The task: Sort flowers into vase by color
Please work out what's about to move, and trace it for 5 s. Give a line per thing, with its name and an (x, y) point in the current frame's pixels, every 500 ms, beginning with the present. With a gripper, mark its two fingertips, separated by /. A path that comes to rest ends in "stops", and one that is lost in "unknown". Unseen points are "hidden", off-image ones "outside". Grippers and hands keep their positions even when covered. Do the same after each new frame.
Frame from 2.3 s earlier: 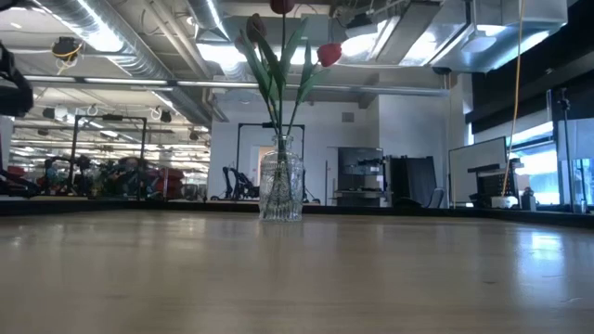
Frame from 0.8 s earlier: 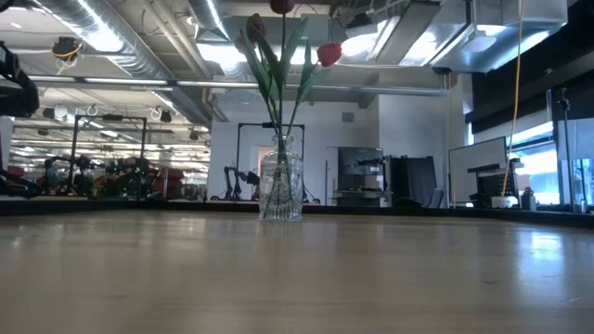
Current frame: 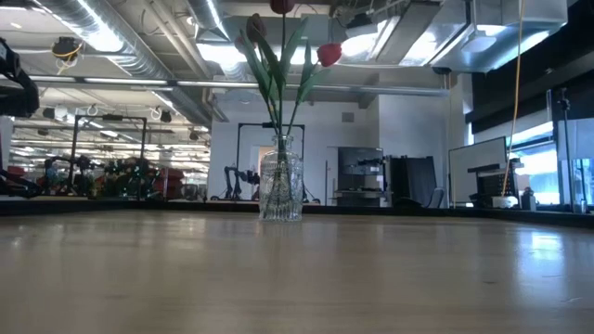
robot's left gripper: outside outside outside outside (130, 19)/(128, 17) (112, 3)/(109, 0) outside outside (84, 9)/(80, 7) (95, 42)/(91, 41) (111, 55)/(108, 54)
robot's right gripper: outside outside outside outside outside outside (465, 39)/(465, 40) (496, 9)/(496, 10) (481, 42)/(480, 43) (476, 85)/(476, 85) (475, 89)/(475, 90)

